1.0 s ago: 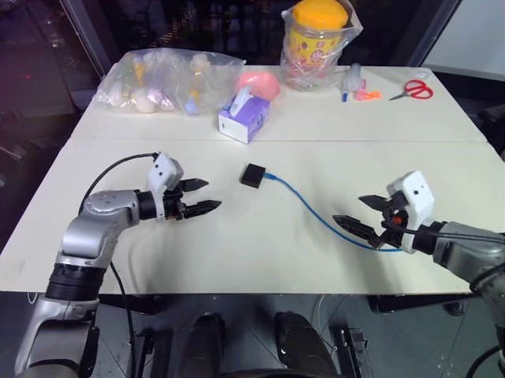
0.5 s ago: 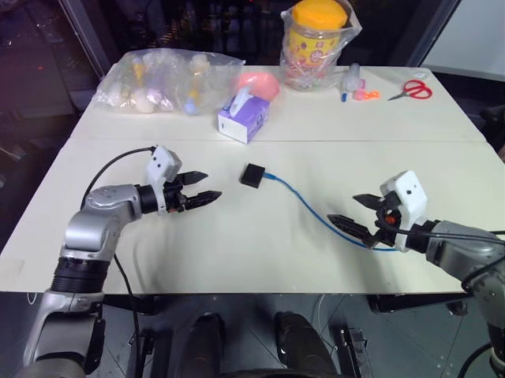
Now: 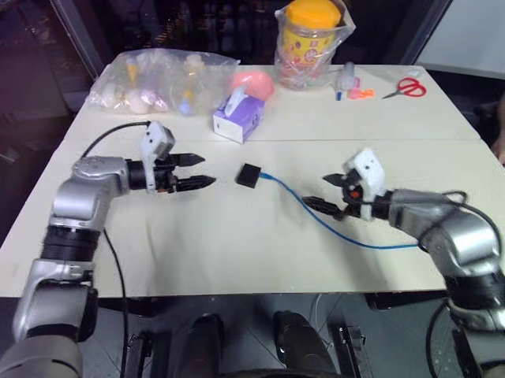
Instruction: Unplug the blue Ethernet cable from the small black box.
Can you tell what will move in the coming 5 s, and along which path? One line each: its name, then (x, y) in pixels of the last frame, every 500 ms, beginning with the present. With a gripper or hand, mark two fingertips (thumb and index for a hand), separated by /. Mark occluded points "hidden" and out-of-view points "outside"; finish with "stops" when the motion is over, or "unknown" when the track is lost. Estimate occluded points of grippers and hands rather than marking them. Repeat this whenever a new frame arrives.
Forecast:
small black box: (249, 176) (249, 167) (249, 159) (251, 139) (254, 128) (256, 124) (260, 120) (262, 127) (264, 131) (257, 127) (226, 110)
blue Ethernet cable: (341, 232) (343, 226) (346, 220) (345, 209) (348, 202) (354, 199) (358, 198) (360, 200) (362, 201) (363, 203) (368, 209)
left gripper: (206, 159)/(216, 180) (206, 152)/(217, 170) (207, 145)/(217, 160) (223, 136)/(231, 148) (251, 126)/(256, 135) (257, 122)/(261, 130) (261, 122)/(264, 123) (263, 130)/(267, 127) (265, 133)/(268, 130) (259, 130)/(262, 126) (229, 113)/(231, 109)
right gripper: (322, 177)/(301, 198) (303, 165)/(290, 180) (284, 154)/(278, 161) (277, 132)/(275, 135) (282, 121)/(281, 126) (303, 115)/(289, 141) (299, 129)/(290, 130) (291, 135)/(288, 123) (287, 127)/(285, 119) (294, 120)/(293, 114) (346, 120)/(346, 113)
human hand: (492, 154)/(499, 163) (489, 153)/(496, 162) (485, 151)/(493, 161) (481, 149)/(489, 159) (482, 149)/(490, 160) (488, 152)/(496, 161) (488, 151)/(496, 161) (487, 152)/(495, 162) (489, 152)/(496, 162) (490, 153)/(498, 162) (493, 154)/(500, 163)

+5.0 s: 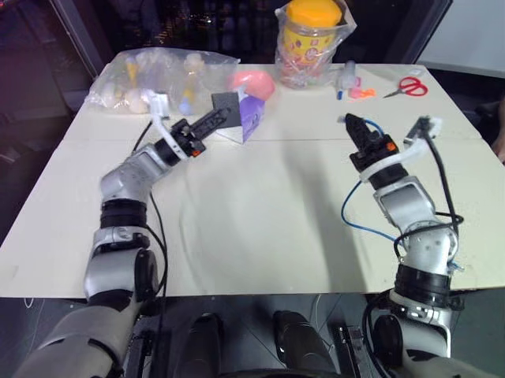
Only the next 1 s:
small black box: (226, 110) (279, 130) (286, 170)
blue Ethernet cable: (368, 209) (372, 217) (374, 224)
left gripper: (229, 113)/(231, 109) (279, 127)/(286, 132) (285, 166)/(293, 173)
right gripper: (346, 120)/(346, 113) (343, 147)/(343, 141) (346, 179)/(336, 152)

